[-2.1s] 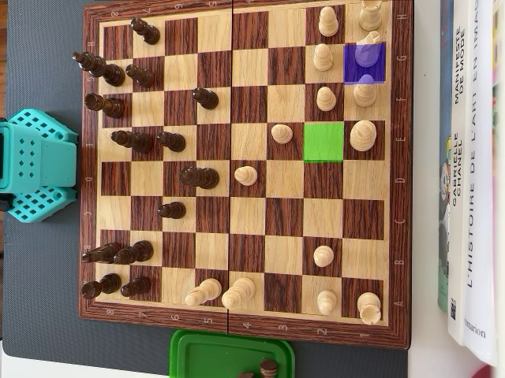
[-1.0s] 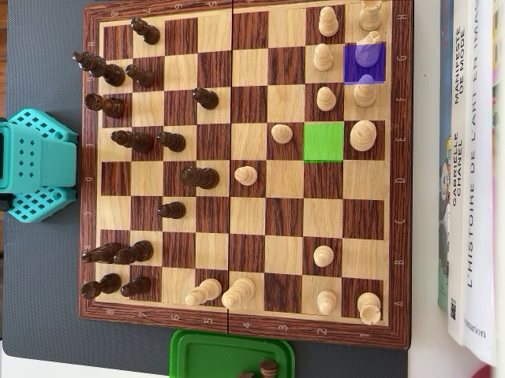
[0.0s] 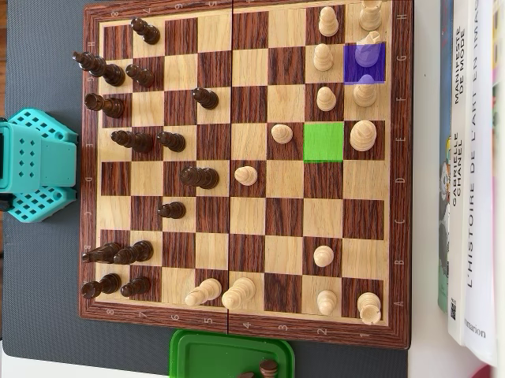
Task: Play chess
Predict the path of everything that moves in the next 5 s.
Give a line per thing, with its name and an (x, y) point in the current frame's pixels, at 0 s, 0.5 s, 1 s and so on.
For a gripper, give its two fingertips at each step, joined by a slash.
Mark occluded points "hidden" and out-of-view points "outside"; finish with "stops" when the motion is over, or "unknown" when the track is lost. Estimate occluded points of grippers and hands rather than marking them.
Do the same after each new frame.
gripper: outside outside outside outside (190, 27)/(192, 50) (243, 65)/(247, 84) (262, 54)/(267, 72) (296, 52)/(300, 69) (328, 47)/(332, 64) (342, 34)/(346, 51) (356, 32)/(361, 49)

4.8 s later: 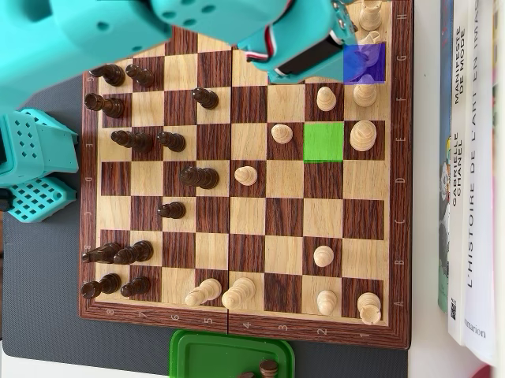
white chess knight: (368, 50) (368, 50) (368, 50) (368, 50) (368, 50) (368, 49) (368, 47) (366, 35) (363, 17) hidden hidden
gripper: (354, 33)/(359, 49) (357, 36)/(362, 52) (367, 33)/(372, 50) (371, 38)/(376, 54) (371, 39)/(376, 54) (371, 38)/(371, 40) (370, 38)/(370, 38) (374, 23)/(374, 23) (343, 13)/(343, 13) (311, 94)/(311, 94) (318, 114)/(318, 114)

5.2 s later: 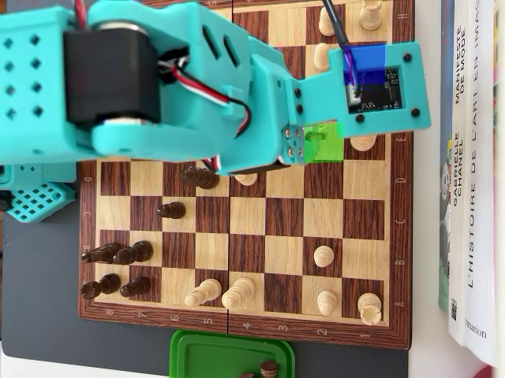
gripper: (317, 123)/(317, 123) (326, 135)/(326, 135) (328, 136)/(328, 136) (328, 137)/(328, 144) (329, 135)/(330, 147) (324, 127)/(325, 141) (303, 140)/(303, 157) (266, 134)/(265, 157) (141, 109)/(137, 139) outside outside

